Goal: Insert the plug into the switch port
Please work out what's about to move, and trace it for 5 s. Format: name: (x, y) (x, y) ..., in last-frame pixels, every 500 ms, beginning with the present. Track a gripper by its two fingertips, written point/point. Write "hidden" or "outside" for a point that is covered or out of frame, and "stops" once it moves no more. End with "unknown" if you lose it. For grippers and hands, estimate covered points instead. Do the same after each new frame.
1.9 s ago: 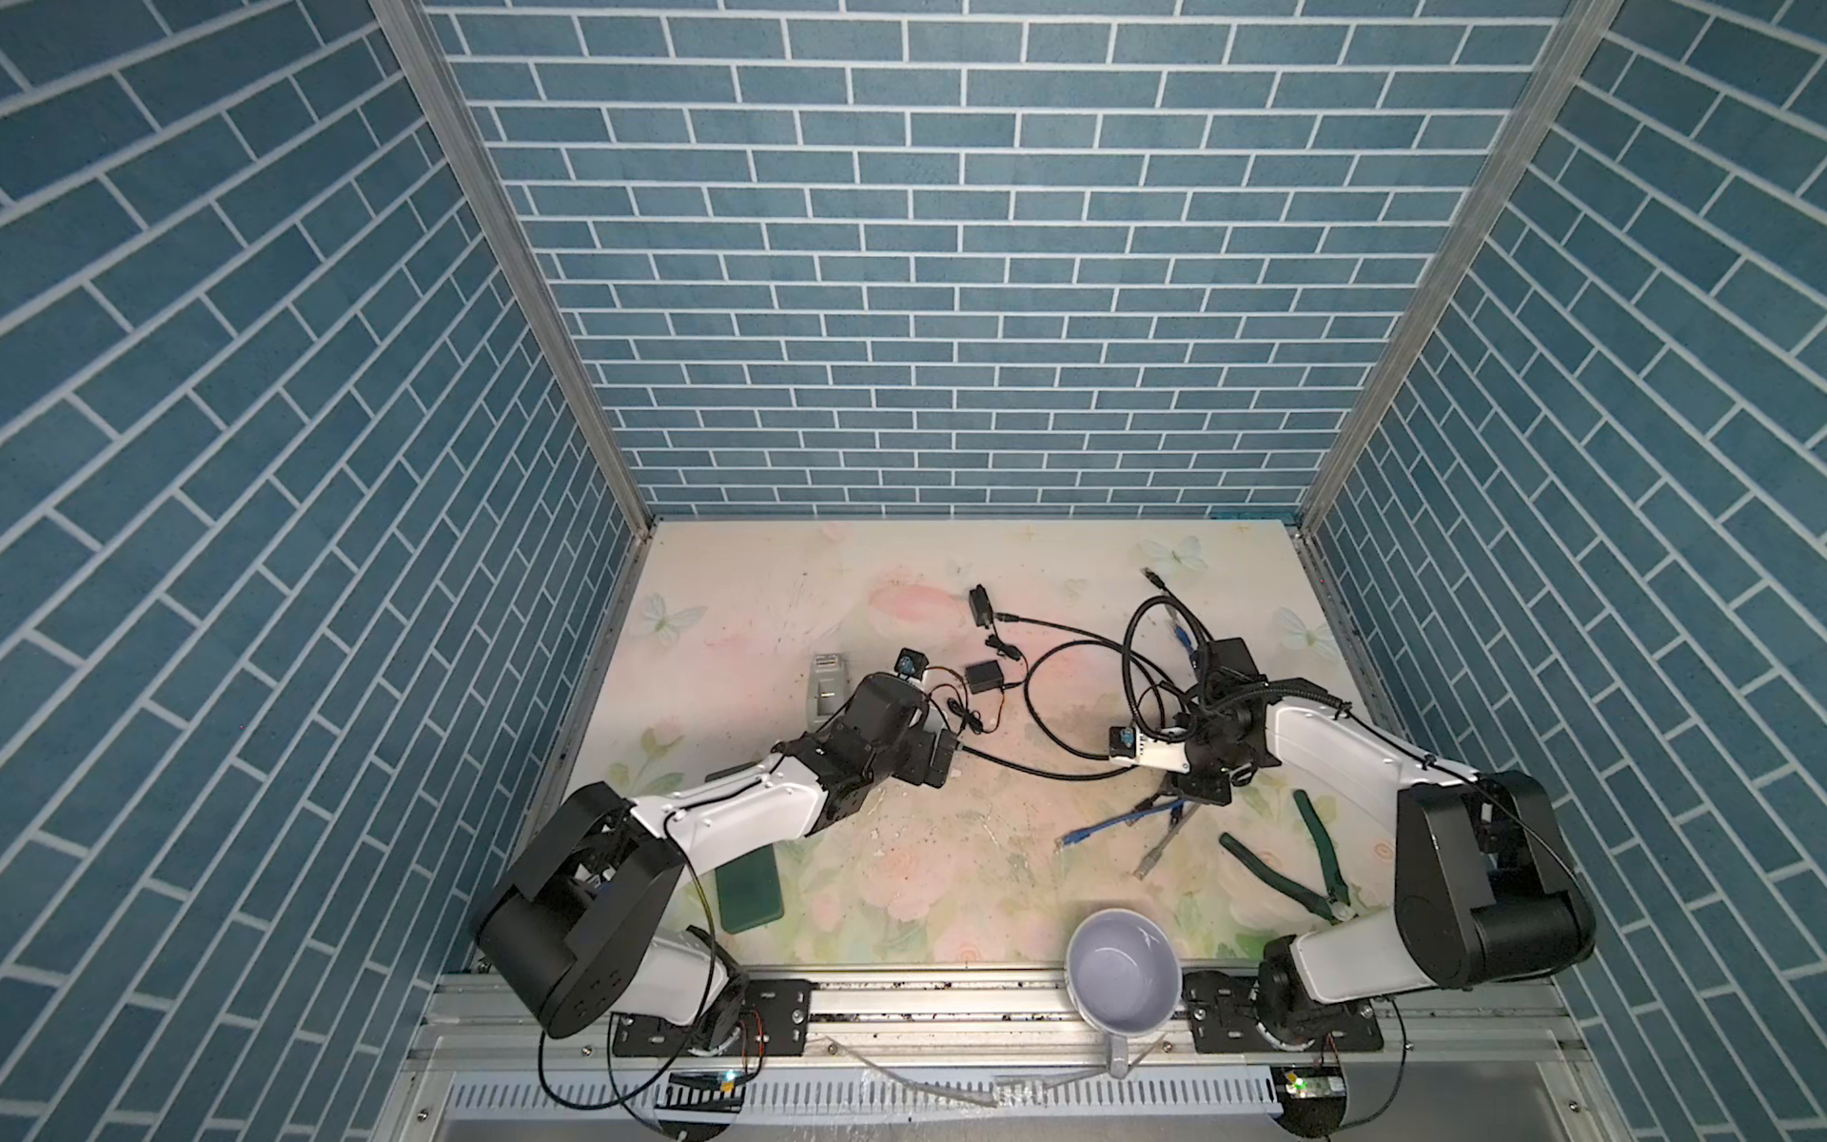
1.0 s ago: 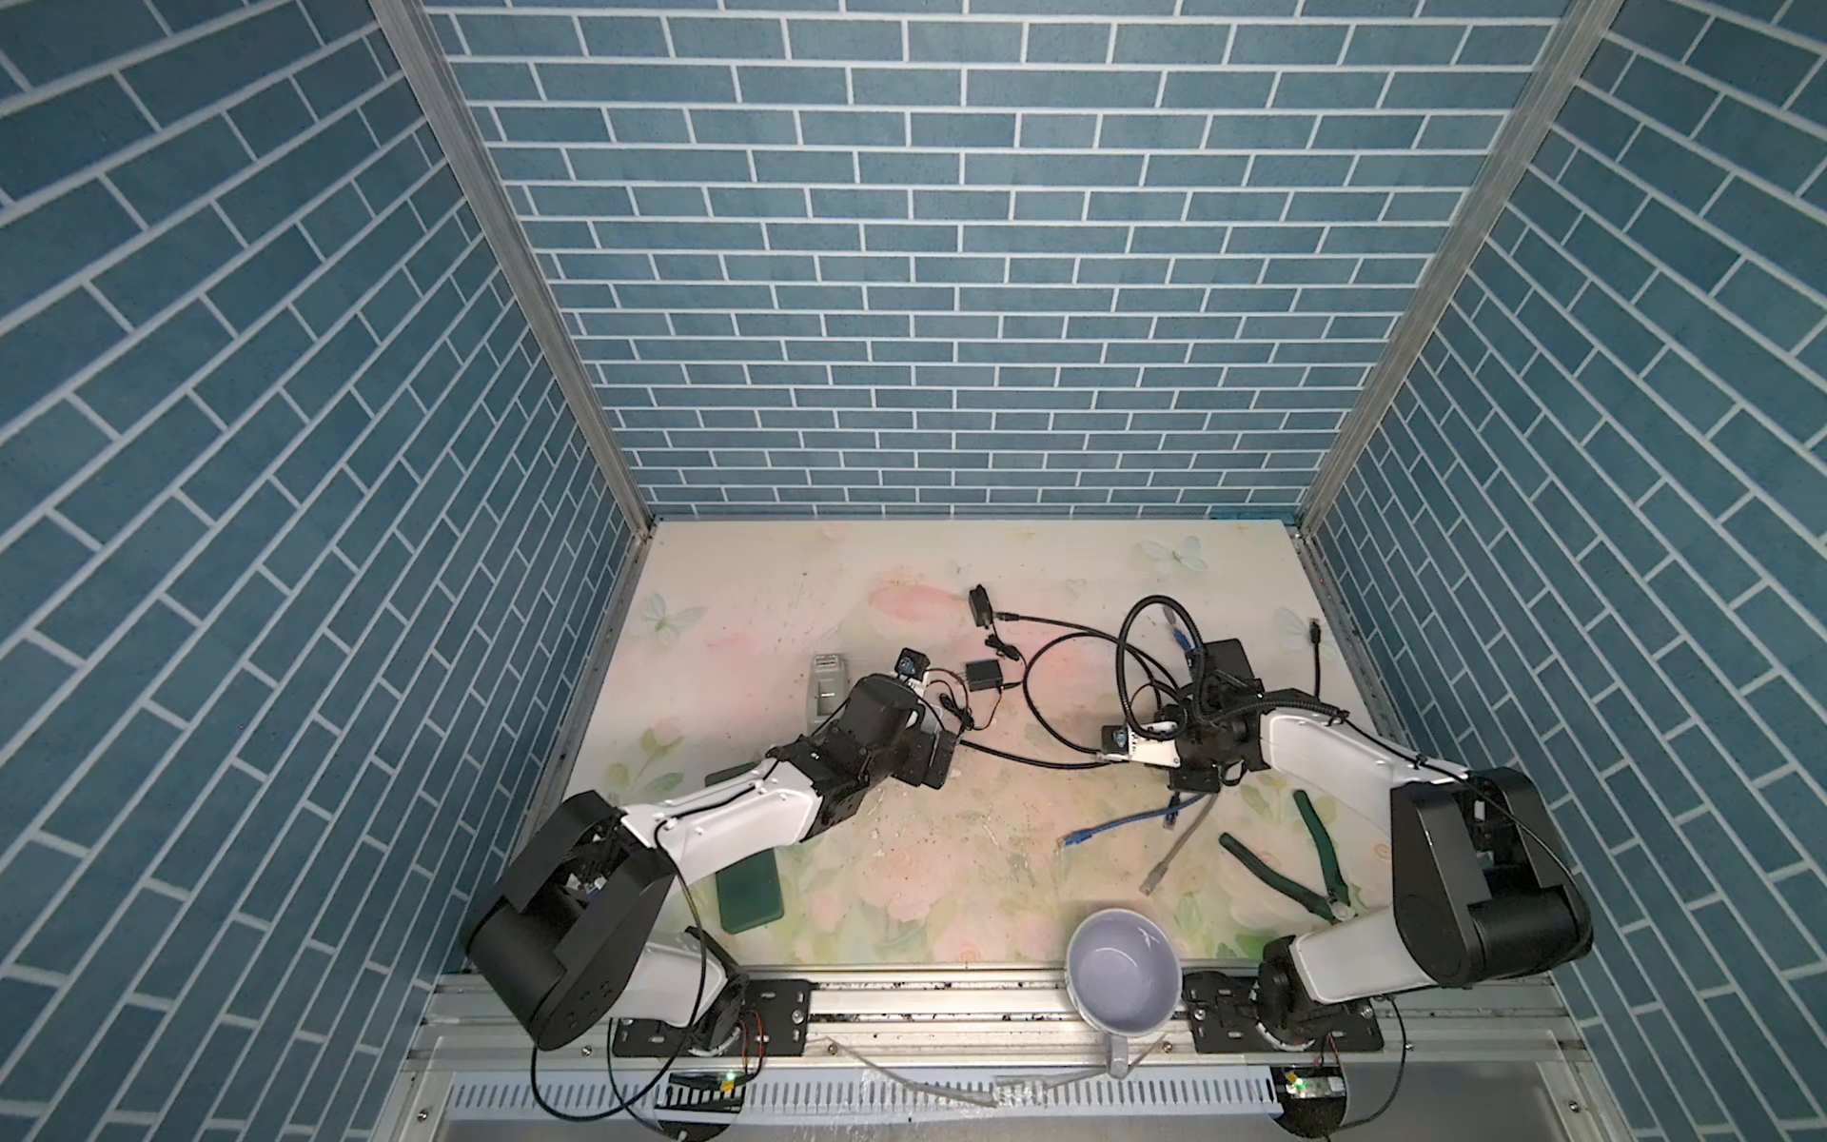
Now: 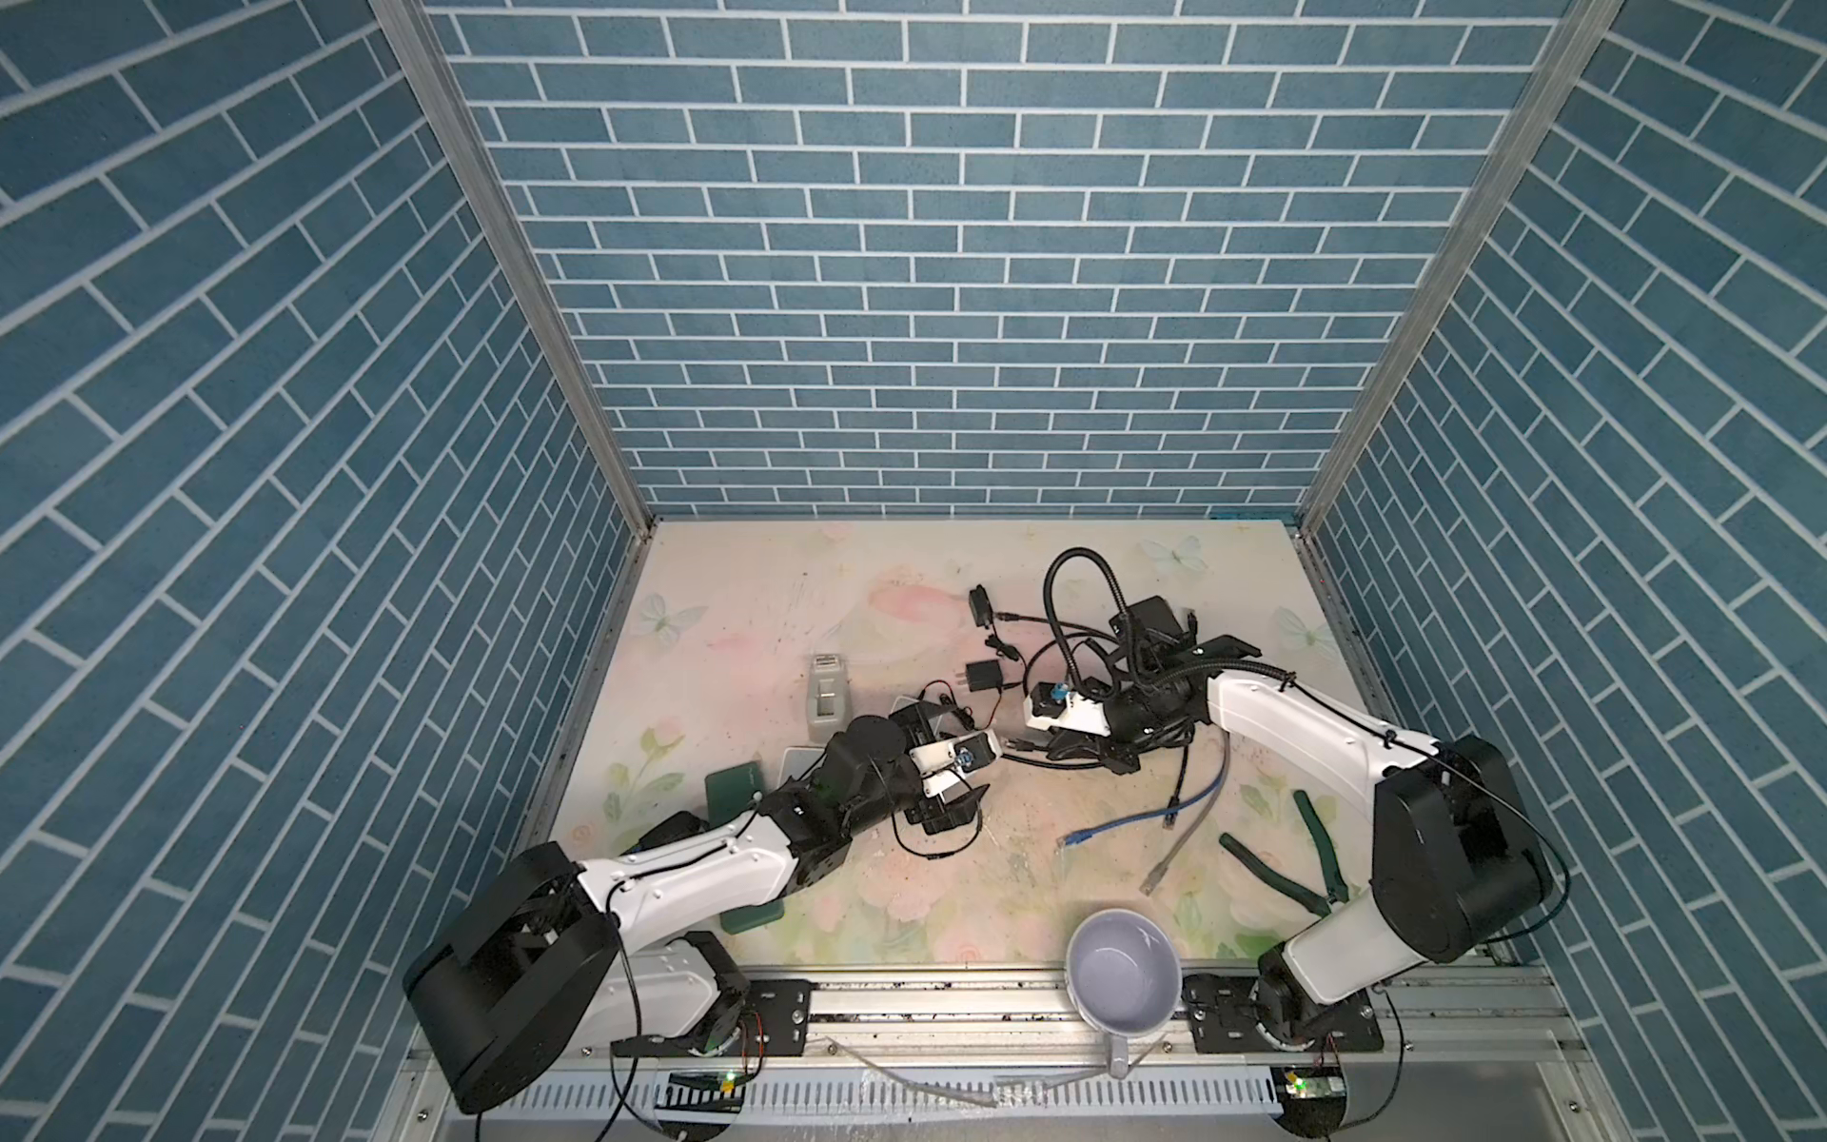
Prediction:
robot's left gripper: (956, 711)/(985, 784) (1002, 727)/(1010, 768) (1009, 750)/(1012, 771) (1012, 756)/(1014, 766) (1016, 762)/(1018, 772) (1021, 756)/(1024, 766) (1022, 757)/(1025, 767) (1019, 754)/(1023, 773) (902, 674)/(961, 714) (858, 717)/(922, 731) (877, 724)/(924, 729)
robot's right gripper: (1050, 756)/(1050, 755) (1049, 770)/(1049, 769) (1048, 771)/(1048, 770) (1047, 769)/(1047, 767) (1044, 784)/(1043, 767) (1034, 766)/(1034, 749) (1032, 766)/(1033, 753) (1032, 767)/(1032, 762) (1010, 760)/(1010, 755) (970, 765)/(971, 761) (959, 767)/(960, 763)

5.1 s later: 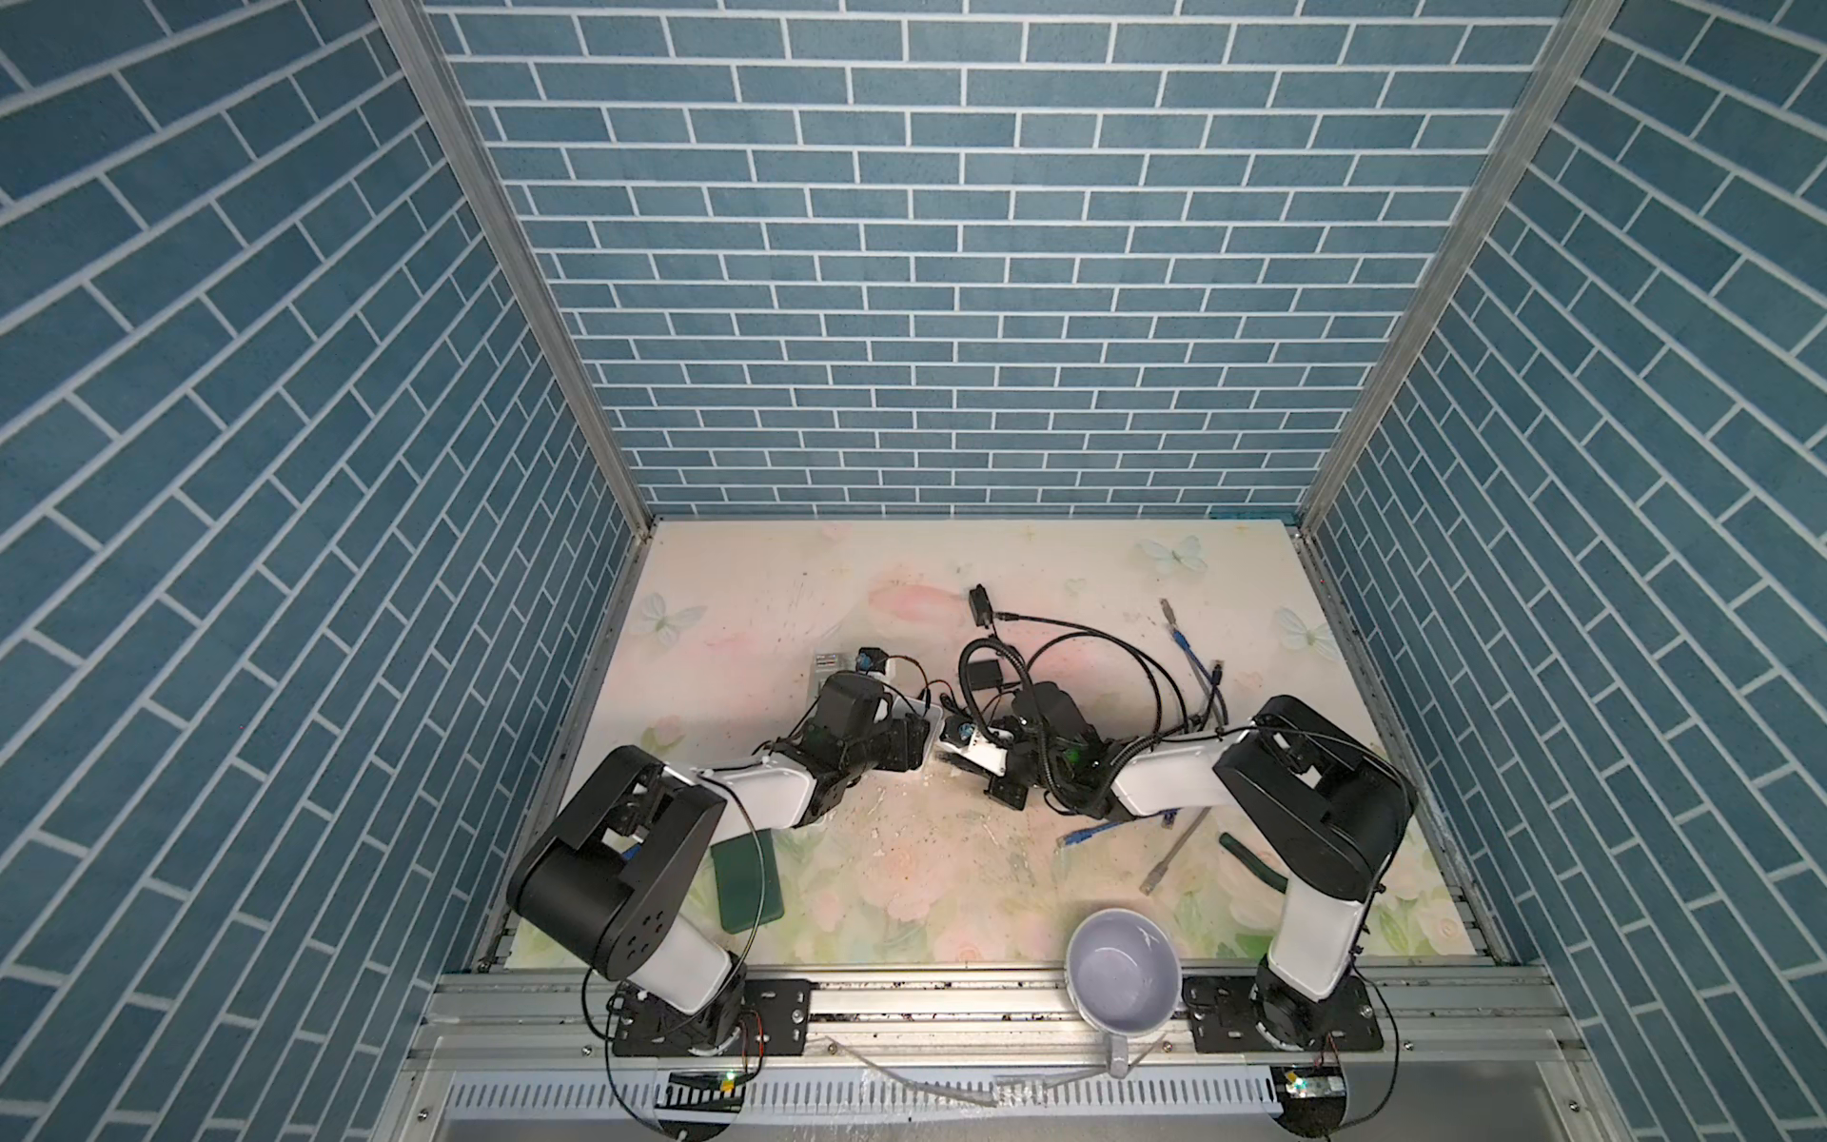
robot's left gripper: (884, 723)/(926, 726) (890, 720)/(920, 721) (888, 720)/(917, 720) (888, 722)/(917, 722) (891, 721)/(919, 722) (891, 719)/(918, 720) (892, 713)/(918, 714) (891, 710)/(931, 712) (882, 713)/(944, 719) (877, 709)/(940, 713) (898, 697)/(960, 704)
robot's right gripper: (959, 764)/(960, 760) (956, 758)/(957, 755) (954, 758)/(956, 754) (952, 755)/(953, 751) (948, 757)/(949, 753) (944, 752)/(945, 748) (939, 746)/(940, 742) (940, 745)/(941, 741) (938, 747)/(939, 743) (946, 743)/(950, 732) (964, 713)/(970, 699)

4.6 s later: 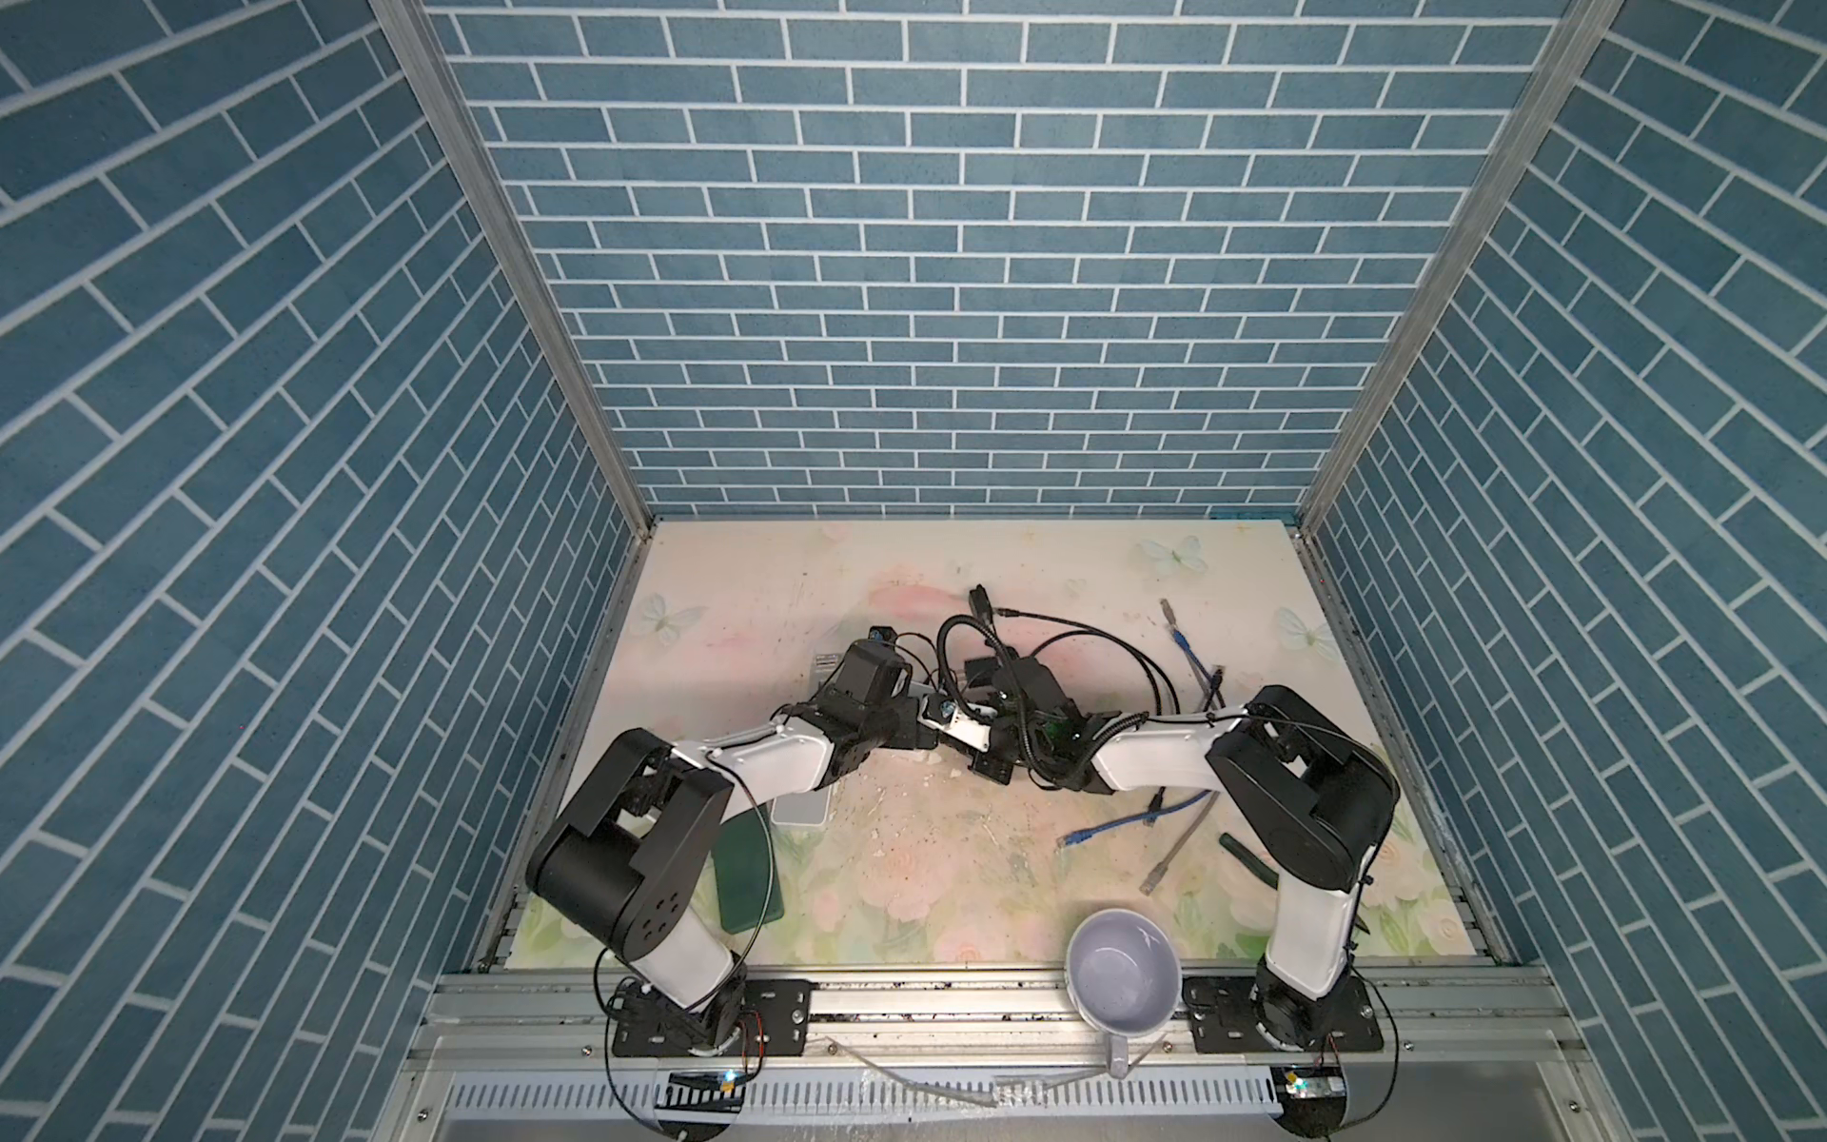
robot's left gripper: (877, 708)/(940, 713) (902, 694)/(963, 702) (914, 680)/(974, 696) (918, 686)/(978, 707) (913, 692)/(972, 714) (911, 689)/(971, 715) (915, 691)/(973, 719) (919, 686)/(975, 722) (934, 697)/(982, 754) (957, 686)/(999, 743) (980, 710)/(1010, 770)
robot's right gripper: (946, 743)/(950, 730) (973, 708)/(980, 694) (1122, 670)/(1136, 665) (1129, 733)/(1141, 720) (1114, 801)/(1120, 783) (1119, 836)/(1121, 815) (1119, 821)/(1119, 809) (1107, 799)/(1107, 797) (1078, 765)/(1078, 762) (1068, 763)/(1068, 760) (1063, 759)/(1063, 756)

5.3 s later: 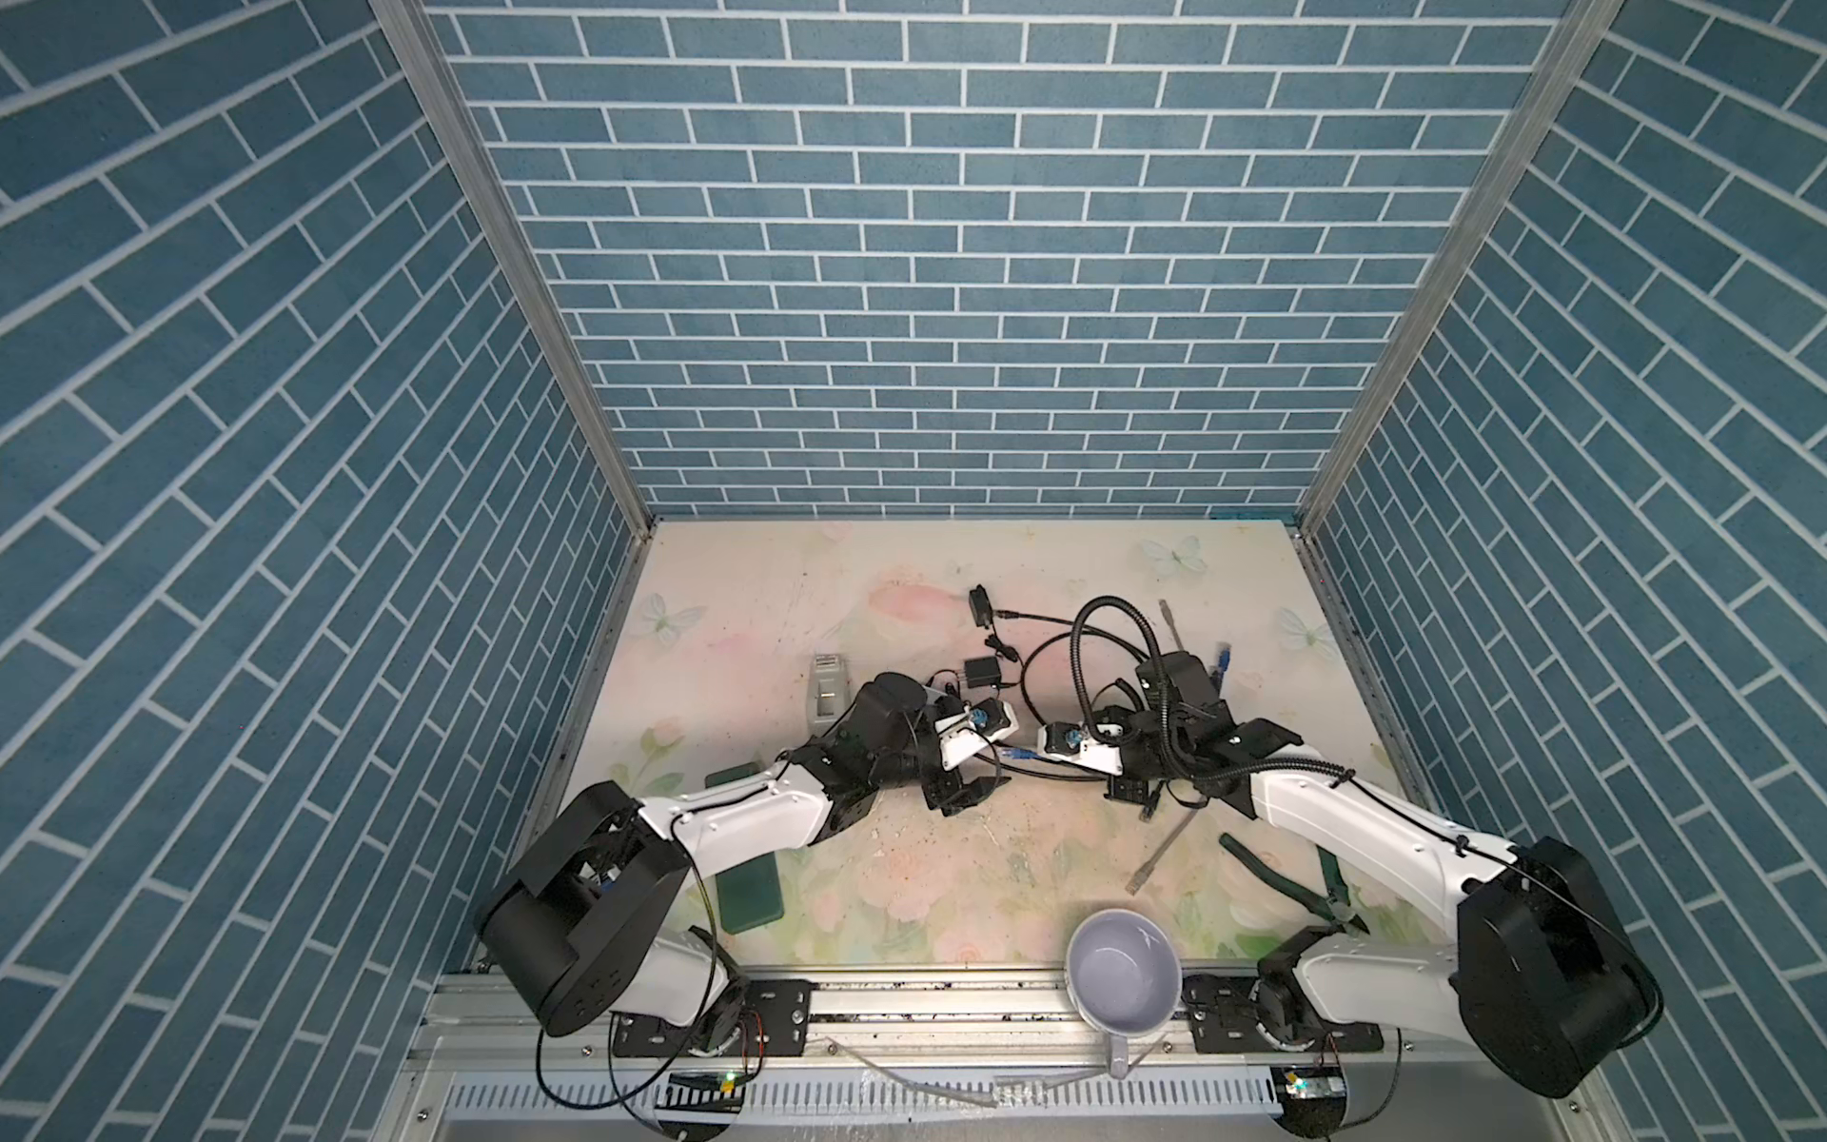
blue ethernet cable: (1150, 742) (1150, 742) (1150, 742) (1150, 742) (1150, 742) (1150, 742) (1150, 742) (1150, 742) (1145, 744) (1131, 752) (1116, 765)
robot's left gripper: (987, 722)/(1007, 778) (998, 734)/(1007, 774) (1002, 747)/(1006, 771) (999, 745)/(1004, 773) (1006, 751)/(1009, 770) (1007, 761)/(1009, 771) (1012, 759)/(1014, 769) (1016, 756)/(1018, 766) (1008, 739)/(1016, 768) (910, 690)/(959, 718) (884, 707)/(942, 717)
robot's right gripper: (1062, 761)/(1062, 759) (1062, 764)/(1062, 762) (1062, 764)/(1062, 762) (1061, 765)/(1061, 763) (1059, 770)/(1059, 768) (1053, 773)/(1053, 765) (1034, 776)/(1034, 760) (1026, 768)/(1026, 756) (1025, 768)/(1025, 760) (1003, 770)/(1004, 763) (984, 774)/(986, 768)

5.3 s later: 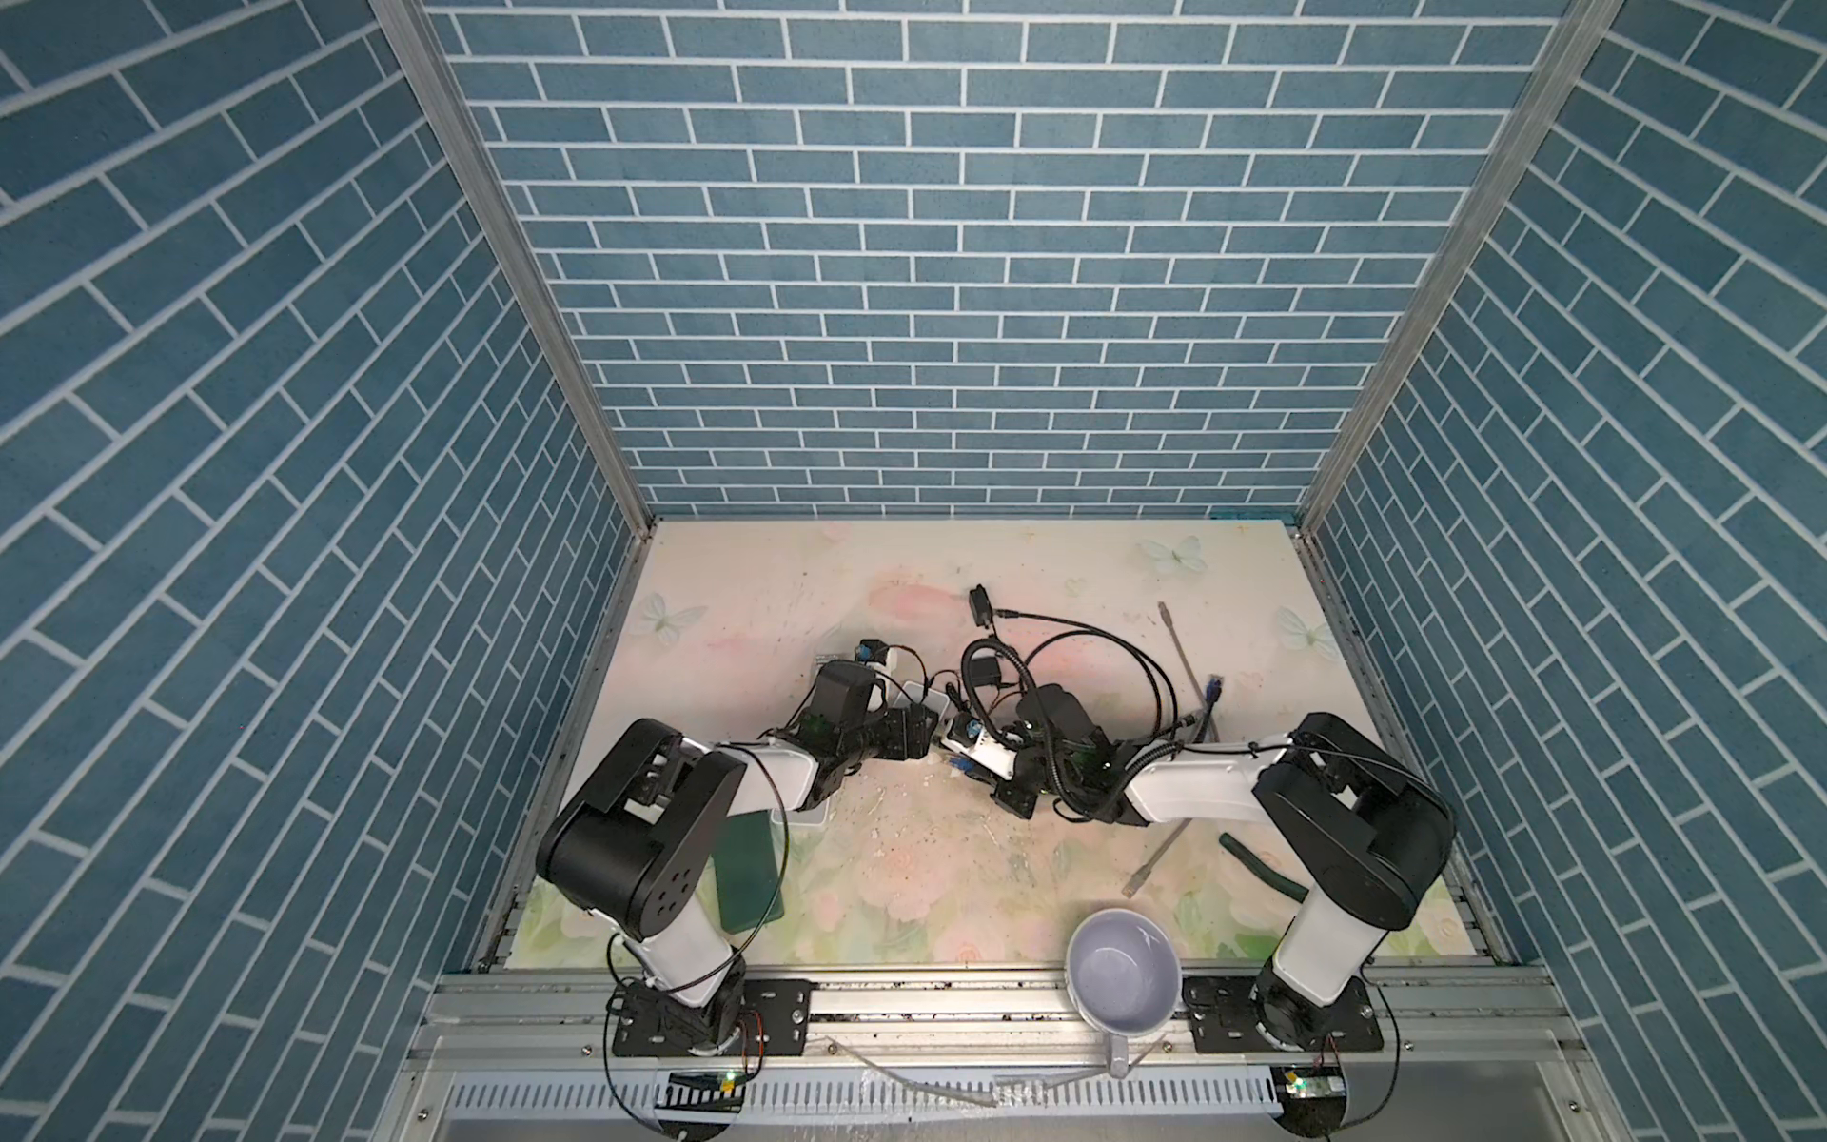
white network switch: (919, 711) (919, 713) (919, 716) (919, 717) (919, 717) (919, 717) (923, 714) (941, 691) (956, 651) (937, 635) (907, 648)
black ethernet cable: (1102, 757) (1102, 757) (1102, 757) (1102, 757) (1102, 757) (1102, 757) (1102, 757) (1107, 750) (1111, 731) (1094, 718) (1072, 720)
blue ethernet cable: (1108, 768) (1104, 768) (1100, 768) (1097, 768) (1096, 768) (1096, 768) (1096, 769) (1101, 763) (1105, 742) (1093, 731) (1077, 738)
square black power adapter: (982, 671) (982, 671) (982, 671) (982, 671) (982, 671) (982, 671) (986, 671) (1000, 666) (1014, 656) (1019, 651) hidden
robot's left gripper: (888, 715)/(935, 718) (901, 708)/(932, 709) (902, 707)/(929, 706) (903, 706)/(927, 703) (903, 705)/(926, 701) (907, 698)/(930, 695) (904, 698)/(930, 695) (925, 680)/(964, 680) (915, 660)/(973, 666) (895, 653)/(956, 662) (887, 671)/(949, 680)
robot's right gripper: (968, 772)/(970, 767) (958, 766)/(961, 760) (958, 763)/(961, 758) (955, 756)/(958, 751) (952, 754)/(955, 749) (950, 750)/(953, 744) (949, 745)/(952, 740) (968, 741)/(971, 735) (980, 699)/(983, 694) (956, 669)/(959, 664) (936, 687)/(939, 683)

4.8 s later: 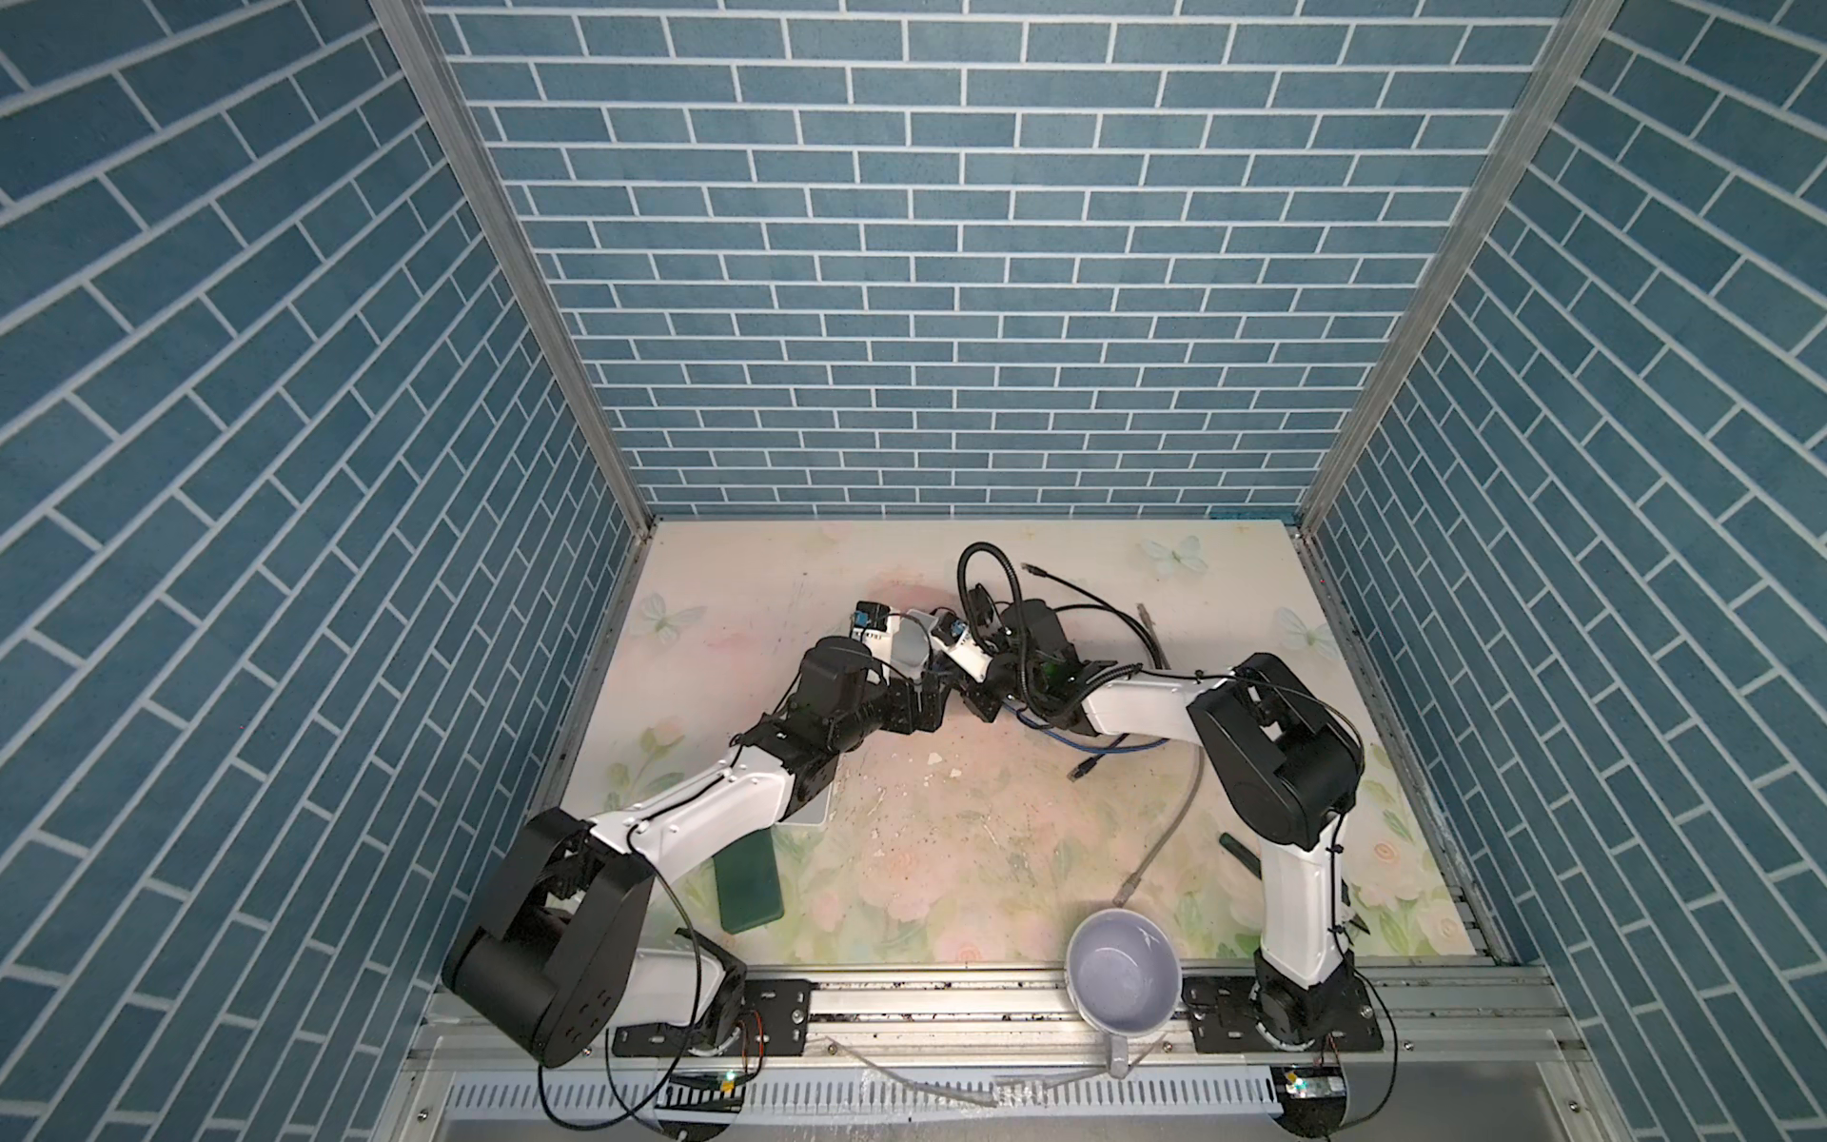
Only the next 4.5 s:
slim black power adapter: (982, 605) (982, 605) (982, 605) (982, 605) (982, 605) (982, 605) (982, 605) (982, 602) (996, 631) (999, 648)
robot's left gripper: (889, 668)/(950, 678) (886, 672)/(948, 682) (883, 677)/(945, 686) (865, 676)/(928, 683) (860, 683)/(923, 689) (859, 684)/(922, 690) (857, 691)/(920, 697) (862, 687)/(924, 698) (906, 670)/(960, 683) (947, 662)/(990, 671)
robot's right gripper: (938, 677)/(940, 672) (937, 685)/(941, 679) (941, 696)/(947, 688) (983, 596)/(999, 586) (1006, 622)/(1020, 615) (1024, 666)/(1035, 661) (1025, 651)/(1025, 650) (1033, 621)/(1033, 621) (1022, 644)/(1022, 644) (1004, 649)/(1004, 649)

